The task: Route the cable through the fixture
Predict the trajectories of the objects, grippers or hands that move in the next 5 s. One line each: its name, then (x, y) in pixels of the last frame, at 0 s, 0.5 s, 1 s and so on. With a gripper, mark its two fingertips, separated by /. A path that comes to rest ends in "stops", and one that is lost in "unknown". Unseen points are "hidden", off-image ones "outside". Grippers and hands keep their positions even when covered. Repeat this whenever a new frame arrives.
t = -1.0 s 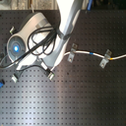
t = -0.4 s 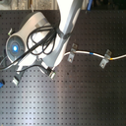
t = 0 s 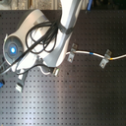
robot's right gripper: (38, 57)/(39, 57) (38, 58)/(39, 57) (38, 54)/(38, 53) (35, 52)/(36, 51) (35, 53)/(36, 52) (37, 57)/(37, 56) (38, 59)/(38, 58) (38, 59)/(38, 58) (38, 60)/(38, 58) (38, 58)/(38, 57) (38, 60)/(37, 59)

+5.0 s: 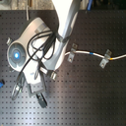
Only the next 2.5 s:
robot's right gripper: (38, 60)/(37, 59) (37, 62)/(36, 61) (35, 61)/(34, 60) (31, 61)/(31, 60) (33, 61)/(32, 59) (31, 64)/(31, 62)

